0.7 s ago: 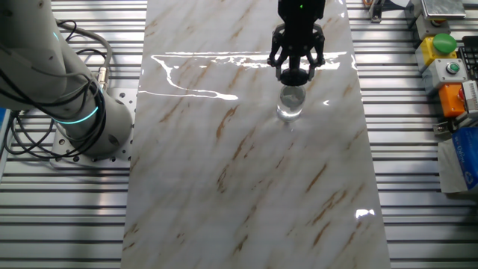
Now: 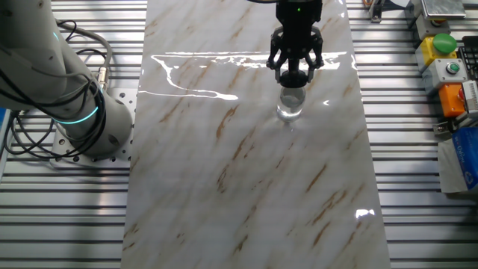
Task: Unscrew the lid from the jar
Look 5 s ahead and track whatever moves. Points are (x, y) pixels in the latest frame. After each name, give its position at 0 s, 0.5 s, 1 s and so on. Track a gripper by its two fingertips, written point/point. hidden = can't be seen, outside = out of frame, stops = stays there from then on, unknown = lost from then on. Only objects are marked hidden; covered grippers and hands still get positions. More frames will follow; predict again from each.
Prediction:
gripper: (282, 81)/(307, 81) (282, 82)/(307, 81) (282, 82)/(307, 81) (282, 82)/(307, 81) (279, 80)/(311, 78) (278, 77)/(311, 75) (274, 74)/(308, 72) (265, 78)/(300, 77) (269, 85)/(292, 84) (278, 85)/(281, 85) (281, 85)/(281, 85)

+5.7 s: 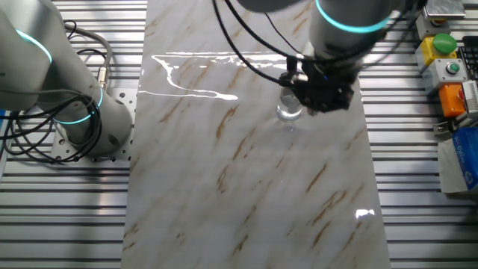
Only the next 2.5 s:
gripper: (313, 114)/(313, 114) (311, 122)/(311, 122) (312, 122)/(312, 122) (312, 122)/(312, 122) (346, 142)/(346, 142) (369, 156)/(369, 156)

